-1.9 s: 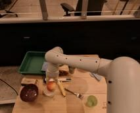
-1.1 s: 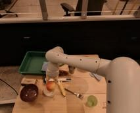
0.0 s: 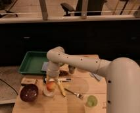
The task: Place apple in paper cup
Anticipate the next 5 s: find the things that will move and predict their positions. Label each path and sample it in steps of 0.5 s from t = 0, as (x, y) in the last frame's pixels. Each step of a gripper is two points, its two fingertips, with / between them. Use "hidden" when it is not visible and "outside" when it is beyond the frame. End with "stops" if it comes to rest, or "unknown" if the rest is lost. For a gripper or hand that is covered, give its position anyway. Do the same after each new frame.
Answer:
red-yellow apple: (51, 86) (51, 86) (49, 90) (50, 91) stops
robot gripper: (46, 86)/(56, 86) (46, 85)/(56, 86) (42, 83)/(61, 85) (41, 83)/(62, 84) stops

